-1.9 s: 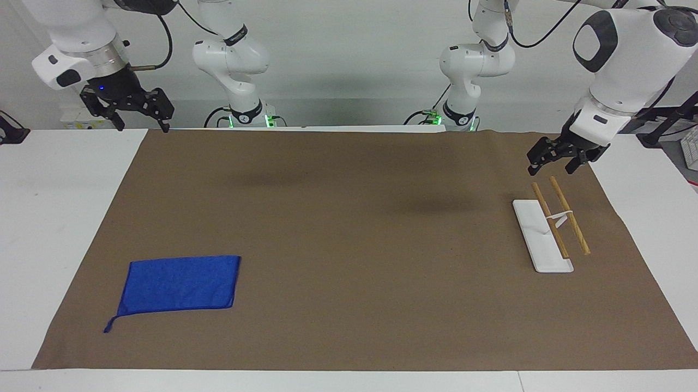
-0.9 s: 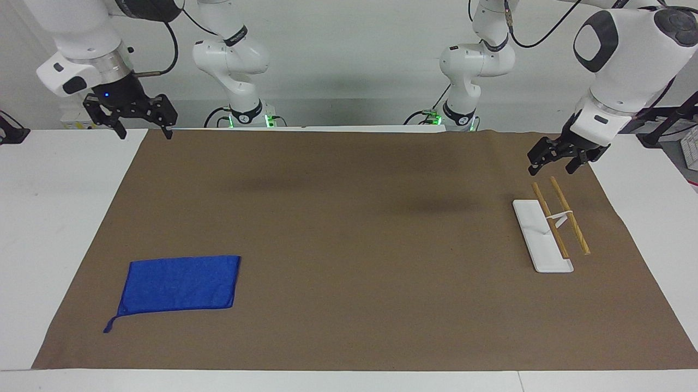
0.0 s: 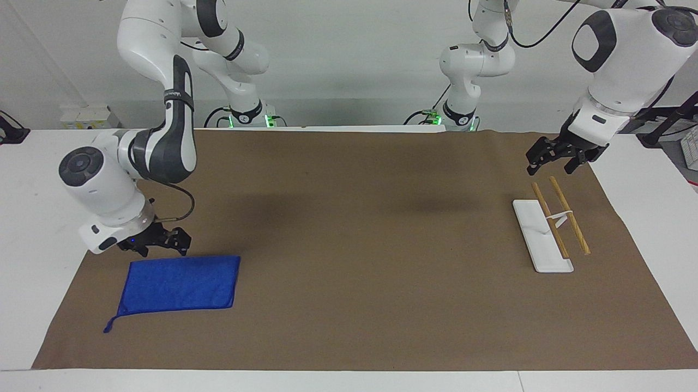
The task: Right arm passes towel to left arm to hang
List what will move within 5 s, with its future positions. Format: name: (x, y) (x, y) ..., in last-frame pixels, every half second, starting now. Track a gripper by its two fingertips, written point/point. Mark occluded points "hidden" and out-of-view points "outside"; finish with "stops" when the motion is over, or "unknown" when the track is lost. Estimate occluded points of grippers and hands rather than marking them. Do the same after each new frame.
blue towel: (180, 284) (180, 284) (180, 284) (180, 284) (181, 284) (210, 267) (275, 230) (334, 207) (380, 195) (395, 186) (397, 185)
robot's left gripper: (532, 172)/(567, 171) (532, 172)/(566, 171) (532, 172)/(566, 171) (532, 172)/(566, 171) (532, 172)/(566, 171) (531, 172)/(566, 171) (526, 175)/(558, 169) (493, 181)/(509, 160) (455, 182)/(453, 155) (438, 192)/(432, 167) (427, 195)/(421, 170)
robot's right gripper: (148, 254)/(183, 253) (156, 275)/(191, 274) (165, 283)/(196, 281) (168, 286)/(196, 282) (181, 286)/(187, 285) (205, 261)/(206, 261) (271, 226)/(272, 226) (326, 203)/(327, 203) (375, 193)/(375, 193) (388, 183)/(389, 183) (388, 183)/(389, 184)

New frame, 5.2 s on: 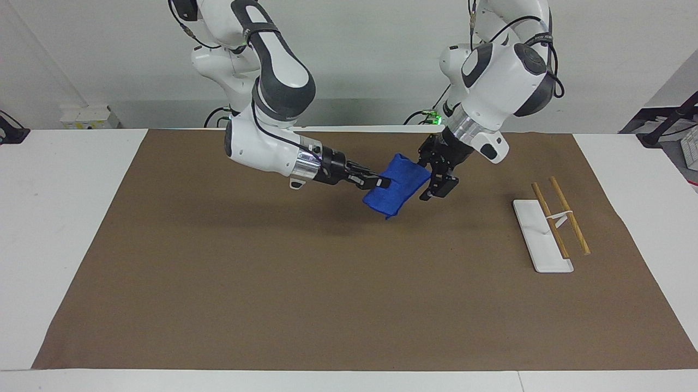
blue towel: (397, 185) (396, 185) (397, 187) (398, 191) (412, 206) (455, 216) (508, 216) (552, 211) (567, 206) (571, 205) (565, 210)
robot's left gripper: (424, 199)/(416, 174) (416, 202)/(407, 181) (411, 196)/(409, 190) (411, 194)/(411, 193) (424, 198)/(423, 197) (459, 205)/(459, 204) (520, 205)/(520, 204) (573, 198)/(572, 197) (604, 192)/(603, 191) (607, 195)/(606, 195) (602, 198)/(601, 196)
robot's right gripper: (388, 183)/(389, 184) (388, 183)/(388, 184) (388, 183)/(388, 184) (386, 182)/(390, 186) (361, 185)/(378, 194) (234, 209)/(265, 209) (146, 178)/(186, 181) (123, 129)/(165, 132) (119, 119)/(160, 121) (122, 121)/(163, 123) (126, 122)/(167, 124)

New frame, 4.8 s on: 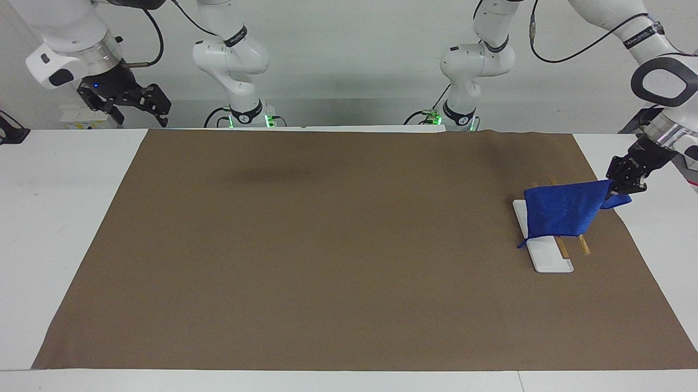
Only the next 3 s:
blue towel: (568, 207) (561, 214) (552, 221) stops
robot's left gripper: (602, 198)/(602, 197) (600, 201)/(599, 193) (596, 205)/(605, 186) (567, 204)/(593, 193) (545, 194)/(580, 189) (540, 188)/(575, 184) (540, 186)/(574, 182)

